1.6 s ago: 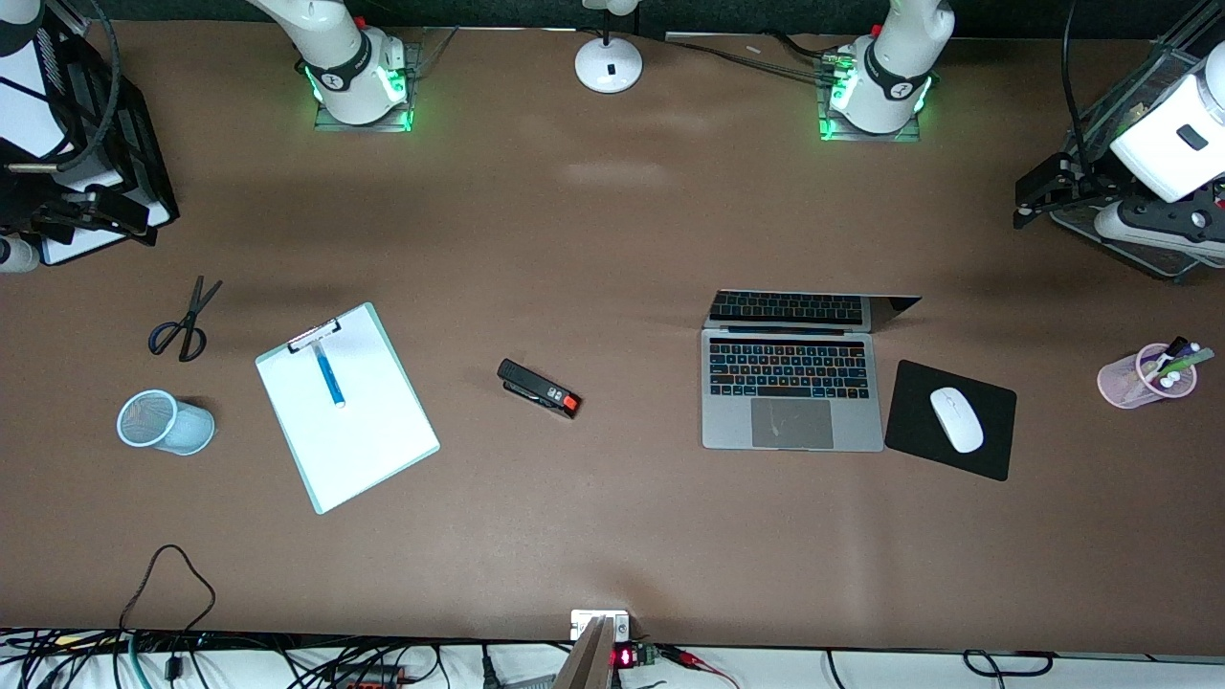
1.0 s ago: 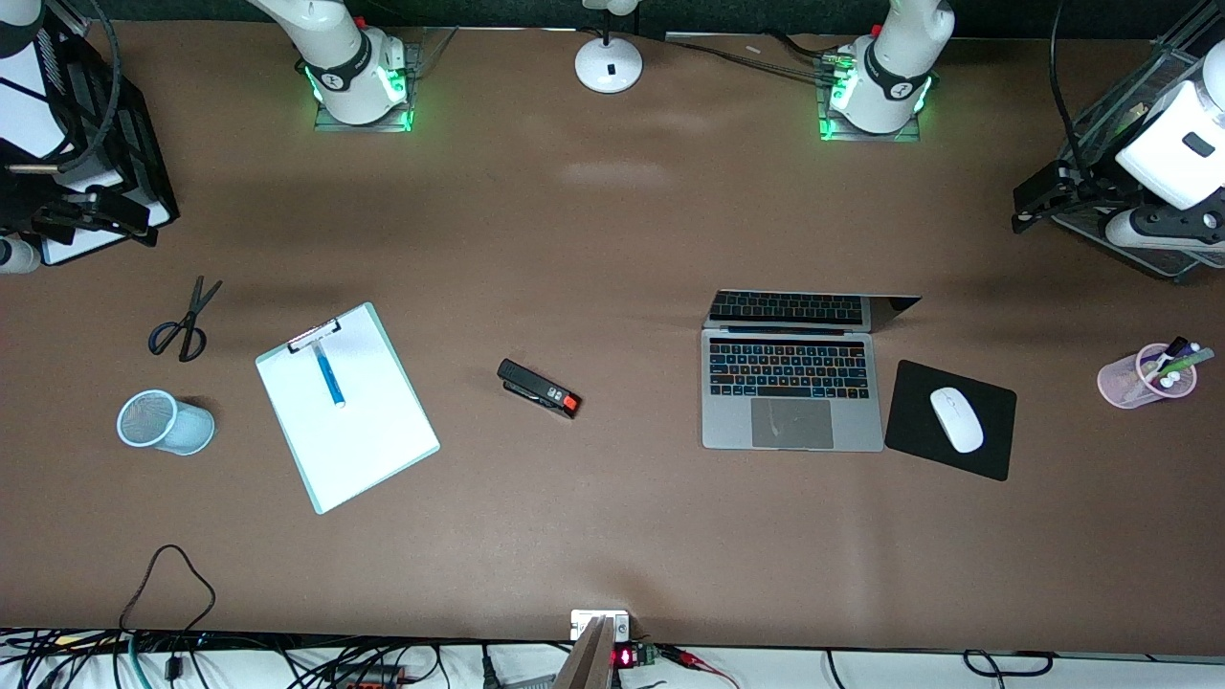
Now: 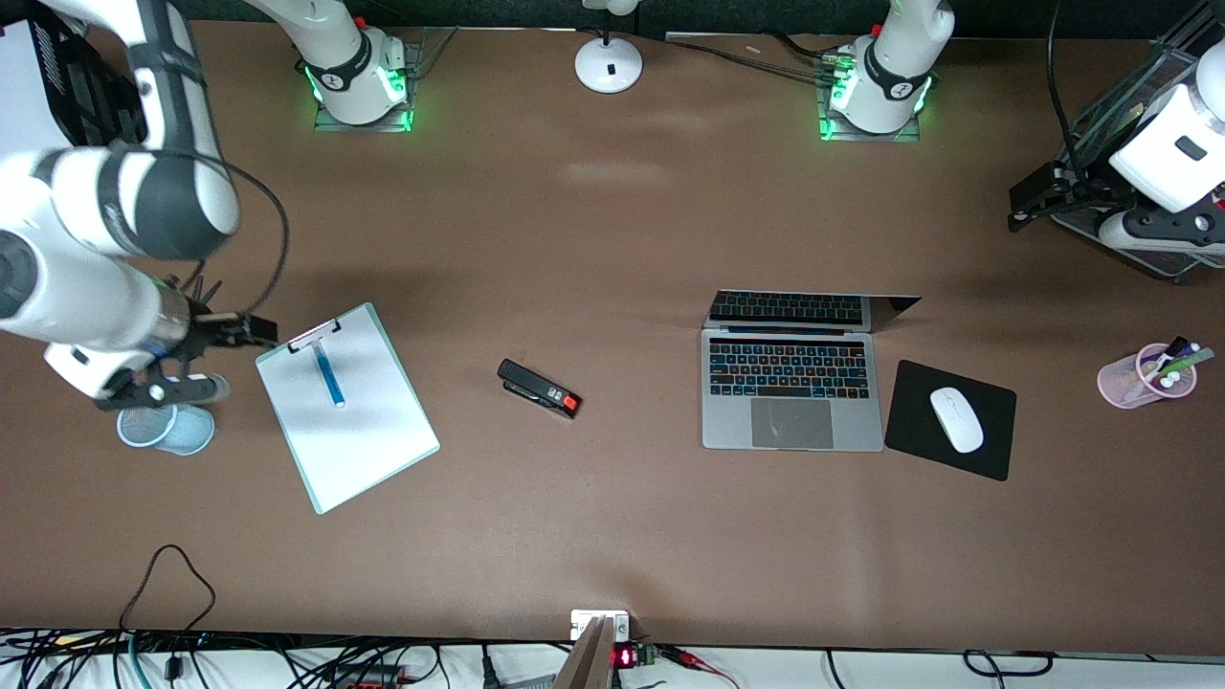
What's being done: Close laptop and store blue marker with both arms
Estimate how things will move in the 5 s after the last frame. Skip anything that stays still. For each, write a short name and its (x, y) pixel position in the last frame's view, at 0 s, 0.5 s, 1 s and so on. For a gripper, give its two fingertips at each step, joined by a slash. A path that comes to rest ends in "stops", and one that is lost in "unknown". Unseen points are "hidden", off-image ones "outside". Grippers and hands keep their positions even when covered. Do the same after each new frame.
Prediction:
blue marker: (329, 375) (329, 375) (329, 375) (329, 375) (329, 375) (329, 375) hidden hidden hidden hidden (249, 400)
robot's left gripper: (1012, 225)/(1092, 230) (979, 264)/(1051, 269) (915, 271)/(980, 278) (857, 250)/(918, 253) (825, 273)/(883, 275) (809, 299)/(866, 301) (803, 320)/(859, 321) (787, 356)/(840, 356) (781, 381)/(833, 380) (771, 397)/(821, 396) (767, 403)/(816, 402)
robot's right gripper: (202, 350)/(267, 343) (258, 396)/(313, 377) (278, 415)/(328, 391) (298, 413)/(344, 390) (310, 410)/(352, 390) (318, 408)/(353, 391) (326, 407)/(347, 396) (330, 405)/(343, 398) (332, 409)/(340, 404) (314, 434)/(324, 429) (280, 428)/(290, 422)

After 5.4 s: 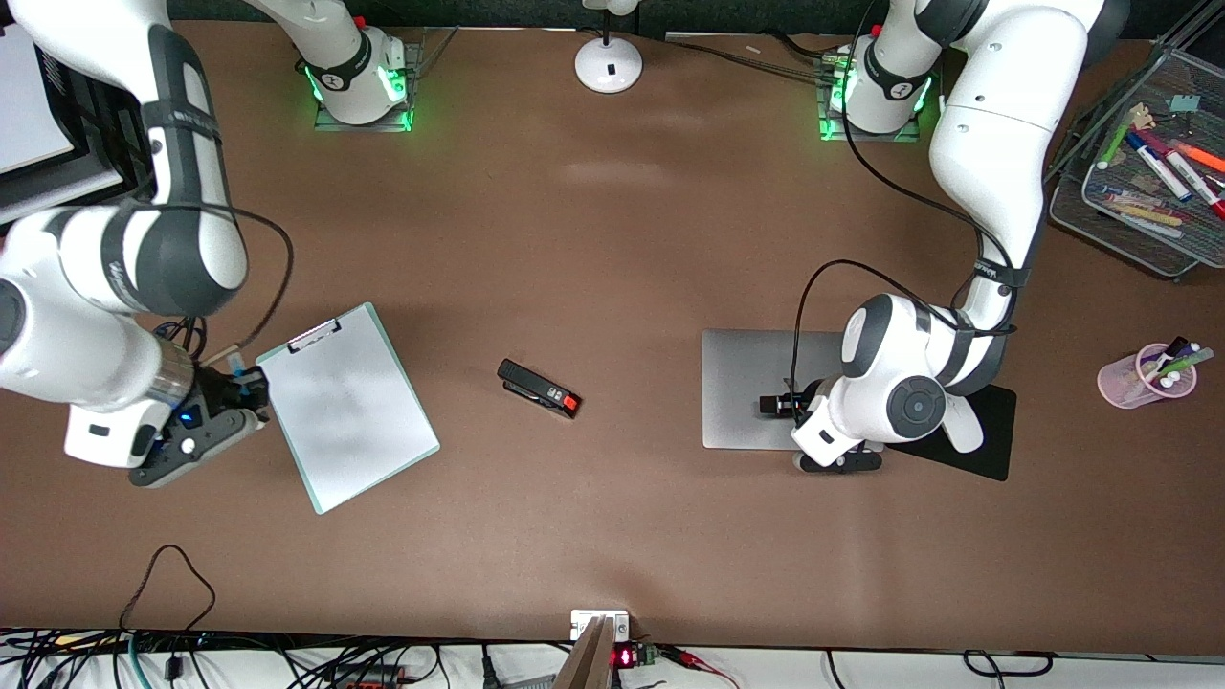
blue marker: (188, 417) (177, 433) (124, 448) (134, 432) (149, 407) (146, 402) (149, 395) (148, 397) (147, 400) (155, 422) (159, 425)
robot's left gripper: (766, 405)/(815, 404) (816, 421)/(872, 418) (925, 398)/(990, 390) (1004, 306)/(1078, 300) (1014, 247)/(1092, 243) (1035, 243)/(1115, 237) (1034, 229)/(1115, 223) (1026, 219)/(1107, 214) stops
robot's right gripper: (250, 424)/(261, 417) (186, 443)/(198, 433) (131, 460)/(142, 449) (148, 451)/(155, 440) (171, 418)/(175, 406) (169, 408)/(172, 398) (173, 400)/(176, 389) (169, 400)/(172, 390) (167, 400)/(170, 390) (146, 415)/(160, 379) (127, 425)/(158, 365)

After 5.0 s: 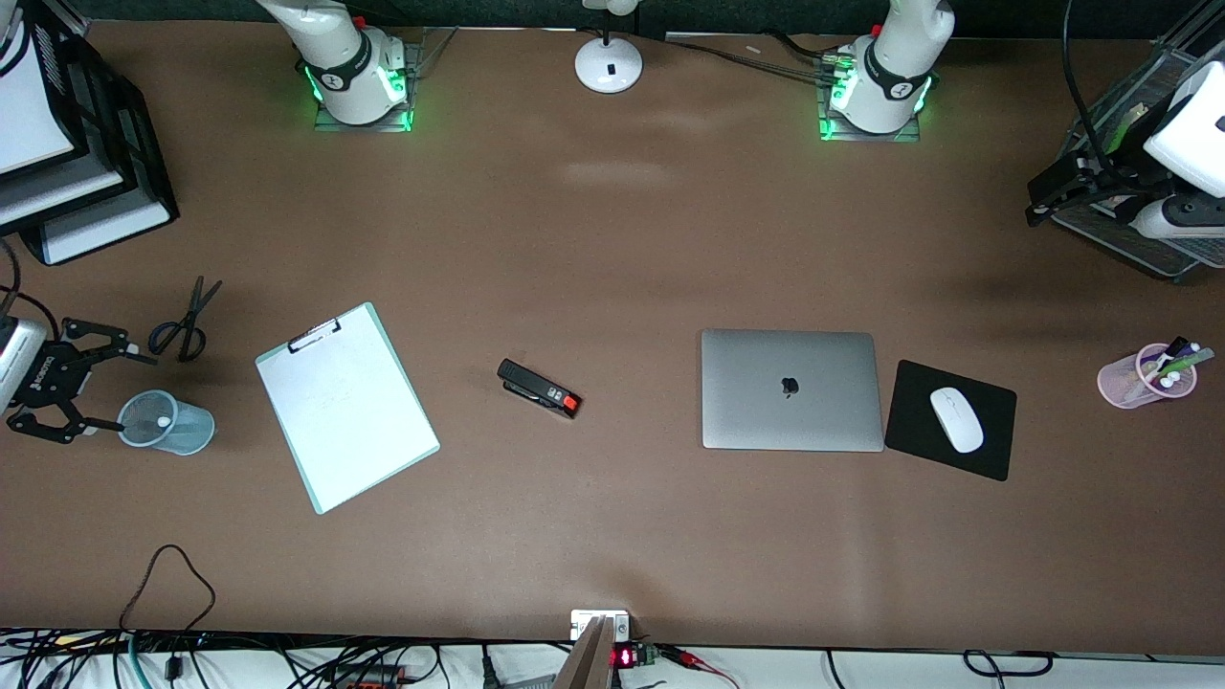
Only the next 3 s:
robot's left gripper: (1031, 219)/(1114, 218) (1026, 244)/(1108, 243) (1024, 243)/(1107, 243) (1016, 228)/(1098, 230) stops
robot's right gripper: (127, 425)/(157, 365) (142, 393)/(187, 341) (177, 335)/(238, 305) (127, 267)/(200, 261) (43, 257)/(118, 261) (56, 236)/(129, 240) (57, 235)/(131, 238)

